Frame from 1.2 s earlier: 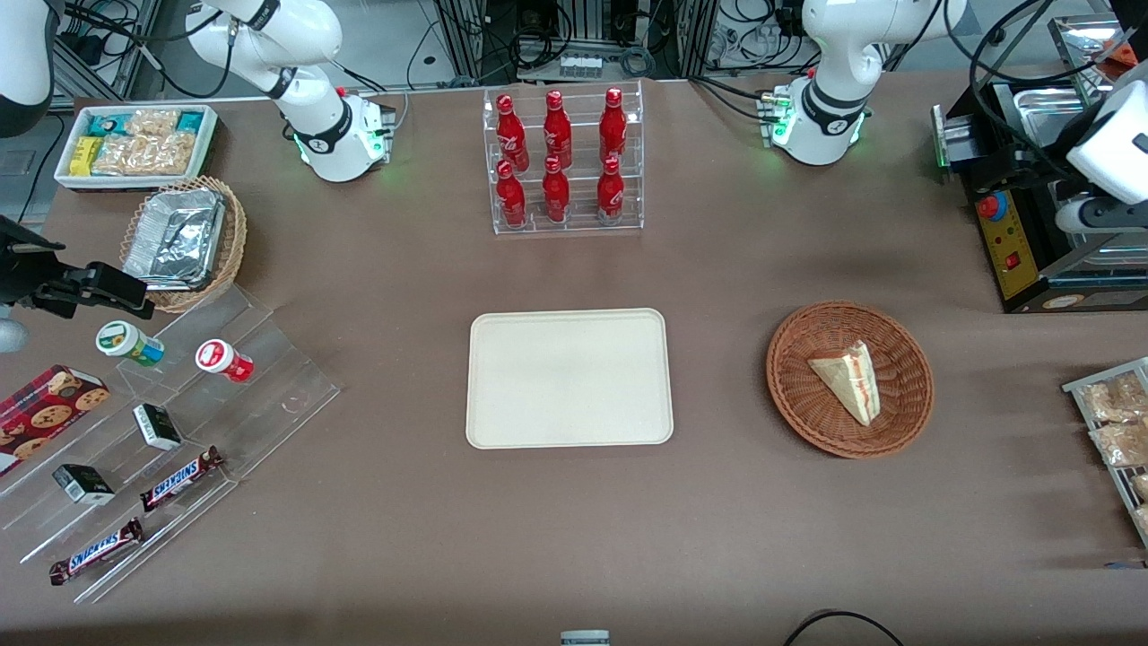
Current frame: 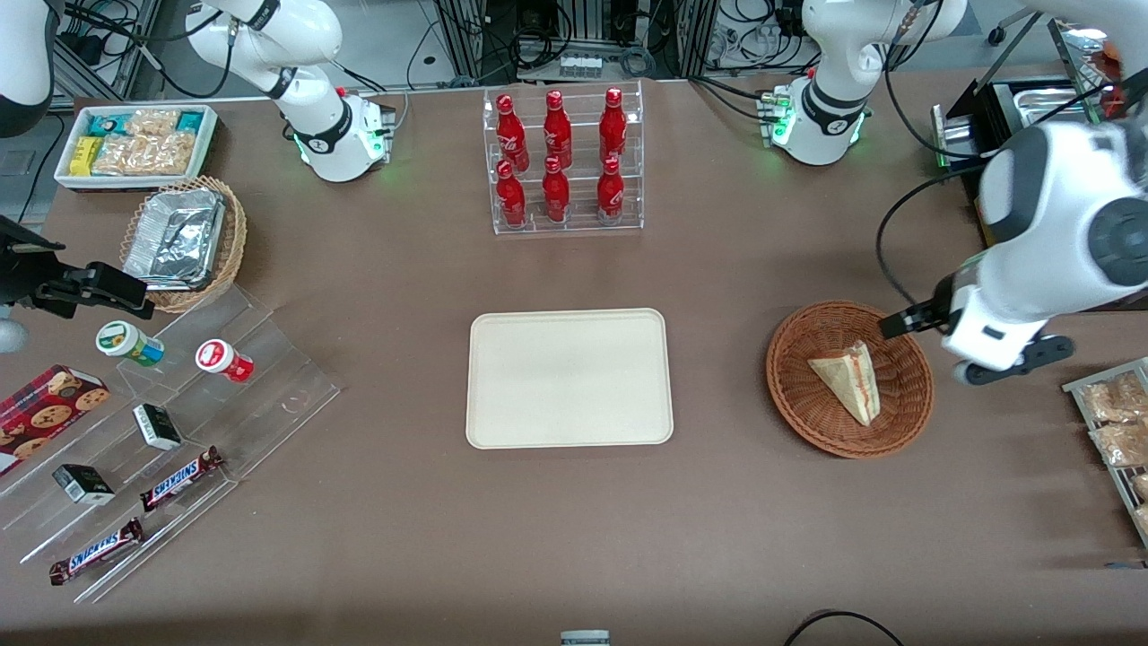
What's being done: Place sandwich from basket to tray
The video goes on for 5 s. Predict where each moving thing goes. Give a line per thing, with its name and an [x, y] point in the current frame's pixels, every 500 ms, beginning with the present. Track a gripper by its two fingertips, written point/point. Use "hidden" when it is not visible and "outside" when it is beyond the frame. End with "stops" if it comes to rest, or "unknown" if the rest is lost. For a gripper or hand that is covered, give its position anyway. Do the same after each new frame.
triangular sandwich: [850, 380] [850, 380] [850, 380] [850, 380] [829, 372] [766, 346] [702, 320] [610, 346] [570, 364] stops
gripper: [888, 330]/[946, 310] [852, 352]/[896, 326] [839, 357]/[880, 331] [832, 371]/[868, 347] [848, 364]/[860, 356] [835, 310]/[843, 306] [701, 279]/[709, 277] [592, 321]/[600, 320] [566, 341]/[574, 340] [560, 337]/[568, 336] [549, 338]/[577, 335]

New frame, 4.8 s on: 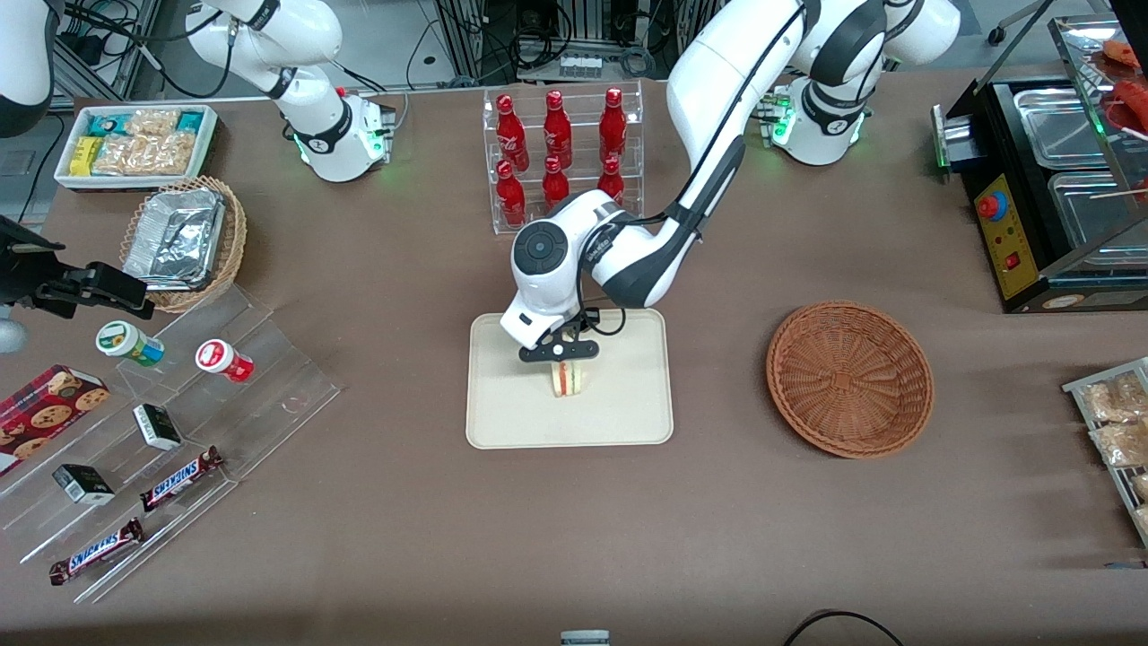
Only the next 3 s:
gripper: [558, 336]/[571, 335] [539, 341]/[586, 333] [614, 330]/[669, 309] [755, 331]/[815, 306] [913, 311]/[981, 298] [939, 281]/[1005, 280] [947, 263]/[1014, 262]

